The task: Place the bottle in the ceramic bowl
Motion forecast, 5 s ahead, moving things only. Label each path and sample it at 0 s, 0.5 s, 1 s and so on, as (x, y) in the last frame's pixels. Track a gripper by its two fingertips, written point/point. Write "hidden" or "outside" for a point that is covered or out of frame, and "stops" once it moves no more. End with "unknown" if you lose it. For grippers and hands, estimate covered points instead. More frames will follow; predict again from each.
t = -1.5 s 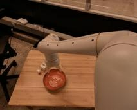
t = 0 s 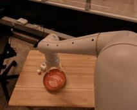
robot's right gripper: (48, 72)/(61, 71) (48, 72)/(61, 71) (48, 71)/(61, 70) (41, 65)/(54, 63) (39, 59)/(51, 57) (39, 60)/(50, 58) (39, 63)/(50, 61) (39, 64)/(50, 62) (40, 64)/(51, 63) (39, 64)/(50, 63) (39, 64)/(49, 64)

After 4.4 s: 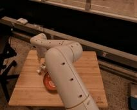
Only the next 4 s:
small white bottle: (46, 65) (46, 65) (46, 65) (46, 65) (45, 65) (44, 64) (46, 67) (51, 71) (53, 74)
robot's right gripper: (40, 64)/(50, 63) (39, 64)/(49, 64) (40, 65)/(51, 65) (41, 66)/(51, 66) (44, 66)/(48, 65) (46, 64)/(46, 63) (45, 66)/(46, 66) (50, 71)/(54, 71) (48, 73)/(61, 72)

